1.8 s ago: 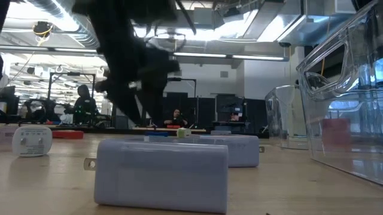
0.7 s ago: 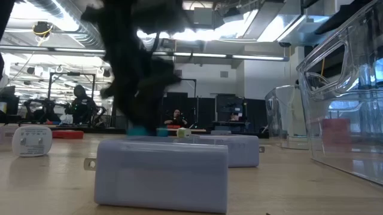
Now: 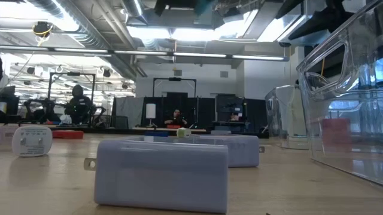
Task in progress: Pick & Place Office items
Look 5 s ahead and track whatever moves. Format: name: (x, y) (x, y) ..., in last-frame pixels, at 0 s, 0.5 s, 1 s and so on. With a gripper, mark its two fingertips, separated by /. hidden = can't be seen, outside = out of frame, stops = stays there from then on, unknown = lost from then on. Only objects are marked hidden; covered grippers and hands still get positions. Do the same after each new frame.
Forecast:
teal flat block: (205, 4) hidden hidden (203, 6) (203, 30) (211, 50) (211, 51) (212, 54) (218, 54) (238, 42) hidden
robot's left gripper: (208, 6)/outside outside outside (202, 14)/(207, 8) (204, 39)/(212, 33) (210, 54)/(217, 51) (210, 55)/(216, 54) (210, 55)/(216, 54) (210, 52)/(220, 48) (196, 41)/(207, 33) (181, 54)/(190, 51)
robot's right gripper: (276, 19)/(288, 39) (267, 30)/(280, 46) (264, 35)/(278, 50) (256, 39)/(271, 54) (236, 25)/(249, 44) (225, 37)/(240, 57) (209, 47)/(224, 67) (213, 52)/(217, 58) (216, 56)/(220, 62) (248, 16)/(251, 23) outside

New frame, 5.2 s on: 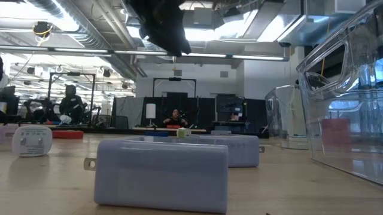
red flat box: (68, 134) (68, 134) (68, 134) (68, 134) (68, 134) (68, 134) (68, 134) (68, 133) (69, 131) (69, 131) (127, 77)
clear plastic bin: (346, 102) (342, 109) stops
robot's left gripper: (180, 56)/(189, 54) (180, 60)/(189, 58) (180, 60)/(190, 58) (179, 61)/(189, 60) (179, 63)/(189, 61) (147, 82)/(151, 83) (74, 118)/(72, 127) (77, 124)/(65, 129) (79, 137)/(66, 139) (71, 139)/(67, 140) (130, 111)/(130, 110)
robot's right gripper: outside outside outside outside outside outside outside (369, 28)/(380, 49) (369, 25)/(380, 47) (369, 25)/(380, 47) (354, 25)/(366, 47)

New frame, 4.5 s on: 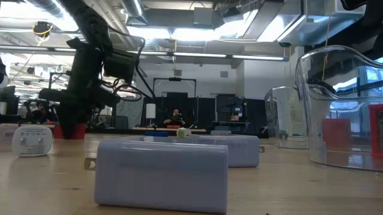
red flat box: (69, 131) (127, 77) (184, 22) hidden hidden hidden hidden hidden hidden hidden hidden
robot's left gripper: (71, 139)/(67, 140) (130, 111)/(130, 110) (201, 25)/(202, 21) outside outside outside outside outside outside outside outside
robot's right gripper: (369, 25)/(380, 47) (354, 25)/(366, 47) (284, 29)/(295, 45) (255, 7)/(263, 24) outside outside outside outside outside outside outside

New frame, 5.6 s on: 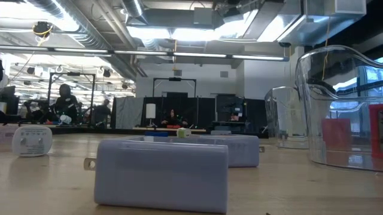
pink charger: (7, 136) (7, 136) (7, 136) (7, 136) (7, 136) (7, 136) (7, 136) (7, 136) (7, 136) (7, 136) (35, 115)
clear plastic bin: (342, 109) (342, 109) (342, 109) (343, 107) (345, 104) (346, 102) stops
robot's left gripper: outside outside (185, 3)/outside (182, 11)/outside (180, 15)/outside (180, 16)/outside (180, 16)/outside (164, 37)/(167, 21) (58, 79)/(47, 70) (3, 111)/outside (5, 134)/outside
robot's right gripper: outside outside outside outside outside outside outside outside outside outside outside/(321, 10)

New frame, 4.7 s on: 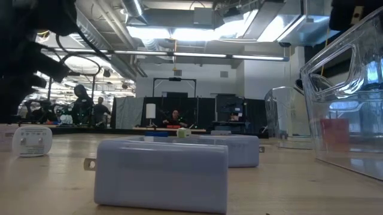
pink charger: (7, 136) (54, 100) (100, 65) (137, 36) hidden hidden hidden hidden hidden hidden hidden
robot's left gripper: outside (0, 136)/outside (43, 118)/(33, 118) (159, 17)/(163, 7) outside outside outside outside outside outside outside
robot's right gripper: outside/(336, 3) outside/(314, 13) (293, 0)/(294, 25) (250, 19)/(257, 34) (244, 24)/(251, 37) outside/(224, 5) outside outside outside outside outside

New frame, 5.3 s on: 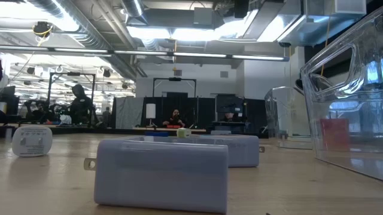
pink charger: hidden hidden hidden hidden hidden (301, 60) (302, 84) (305, 118) (305, 133) (304, 138) (302, 141)
robot's right gripper: outside outside outside outside outside (277, 41)/(287, 53) (296, 77)/(309, 83) (303, 113)/(316, 112) (294, 122)/(309, 121) (295, 112)/(312, 113) (240, 42)/(253, 58)

